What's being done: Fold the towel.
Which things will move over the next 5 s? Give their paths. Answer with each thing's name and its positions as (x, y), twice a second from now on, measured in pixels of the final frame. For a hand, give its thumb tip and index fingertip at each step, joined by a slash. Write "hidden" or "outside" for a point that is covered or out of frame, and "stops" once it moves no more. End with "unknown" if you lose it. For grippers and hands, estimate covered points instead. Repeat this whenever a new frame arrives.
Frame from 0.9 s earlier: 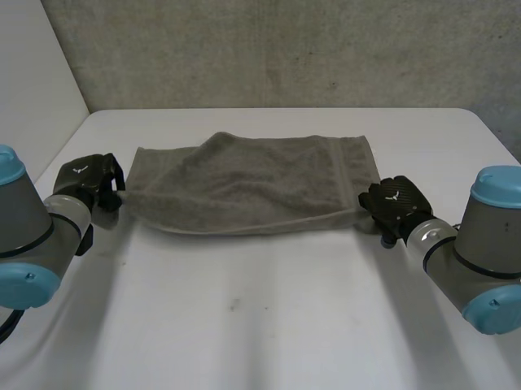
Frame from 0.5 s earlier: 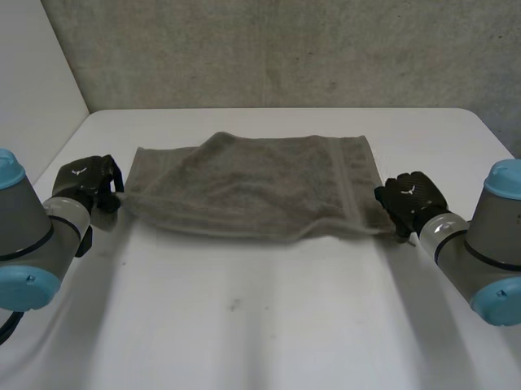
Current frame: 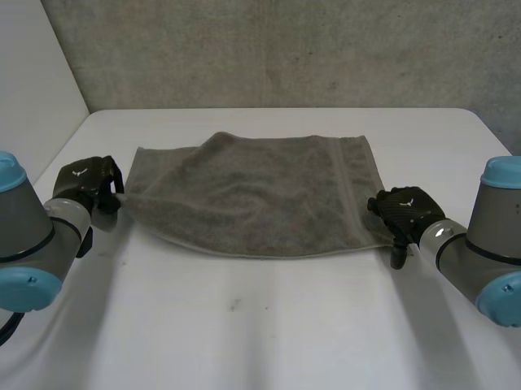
gray towel: (258, 196) (258, 196) (268, 208) (277, 220) (284, 229) (282, 226) (279, 225) (279, 225) (359, 232) (330, 233) (316, 234)
left robot hand: (116, 204)/(121, 192) (115, 204)/(121, 192) (125, 205)/(130, 194) (135, 207)/(140, 196) (144, 209)/(150, 193) (145, 217)/(161, 166) (122, 176)/(133, 104) (129, 225)/(138, 151) (126, 219)/(133, 141) (136, 157)/(138, 67) (150, 153)/(153, 63)
right robot hand: (396, 265)/(370, 205) (394, 255)/(374, 213) (409, 235)/(389, 200) (424, 215)/(403, 187) (435, 201)/(411, 174) (428, 210)/(395, 165) (437, 155)/(419, 86) (437, 253)/(412, 200) outside (265, 209)/(247, 166) (329, 243)/(306, 199)

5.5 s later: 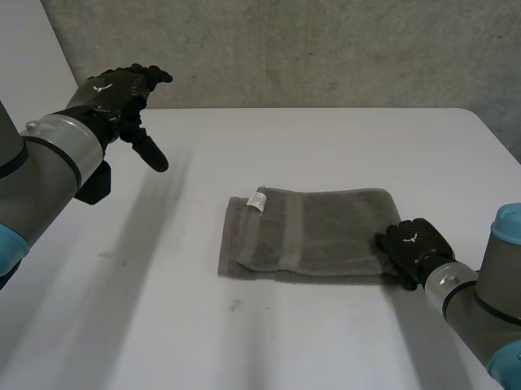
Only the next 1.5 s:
gray towel: (313, 236) (302, 236) (291, 237) (279, 238)
left robot hand: (163, 167)/(170, 79) (191, 198)/(198, 116) (219, 229)/(227, 153) (247, 259)/(255, 190)
right robot hand: (409, 285)/(379, 240) (382, 277)/(356, 224) (355, 268)/(334, 208) (328, 260)/(311, 193)

